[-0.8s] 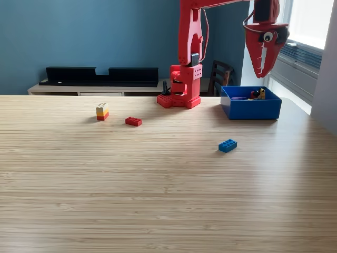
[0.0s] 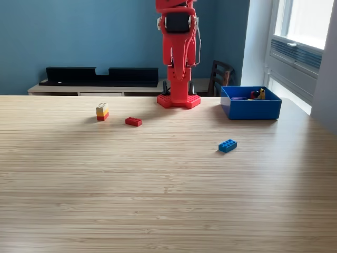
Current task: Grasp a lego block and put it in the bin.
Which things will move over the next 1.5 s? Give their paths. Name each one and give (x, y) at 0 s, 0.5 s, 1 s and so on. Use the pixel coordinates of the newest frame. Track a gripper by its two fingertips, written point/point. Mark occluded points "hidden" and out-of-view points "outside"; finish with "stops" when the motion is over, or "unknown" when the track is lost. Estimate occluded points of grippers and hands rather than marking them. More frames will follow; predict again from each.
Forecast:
gripper: (180, 81)/(180, 81) (178, 81)/(178, 81) (167, 96)/(167, 96) (196, 112)/(199, 114)

